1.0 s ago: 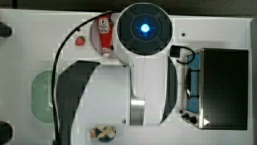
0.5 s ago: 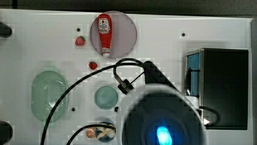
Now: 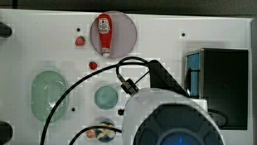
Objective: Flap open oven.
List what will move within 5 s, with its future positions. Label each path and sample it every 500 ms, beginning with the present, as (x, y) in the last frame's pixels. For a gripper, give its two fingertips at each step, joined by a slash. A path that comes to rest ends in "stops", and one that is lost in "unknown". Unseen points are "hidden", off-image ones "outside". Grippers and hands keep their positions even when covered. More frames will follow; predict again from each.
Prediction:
blue oven door with black handle: (193, 83) (193, 83) (193, 83) (193, 83) (193, 83) (193, 83) (193, 83) (193, 83) (189, 83) (183, 82) (172, 82)
gripper: (149, 109)/(136, 94) (147, 105)/(141, 98) (167, 94)/(160, 90) (189, 87)/(182, 85) (200, 87)/(193, 85) (199, 87)/(192, 86) (199, 85)/(192, 84) (197, 84)/(190, 84) (190, 83)/(183, 83) (179, 81)/(173, 81) (159, 84)/(155, 84)

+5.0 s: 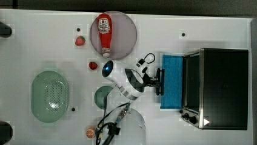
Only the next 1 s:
gripper: (159, 84)/(154, 85) (155, 85)/(150, 85) (141, 78)/(136, 75)

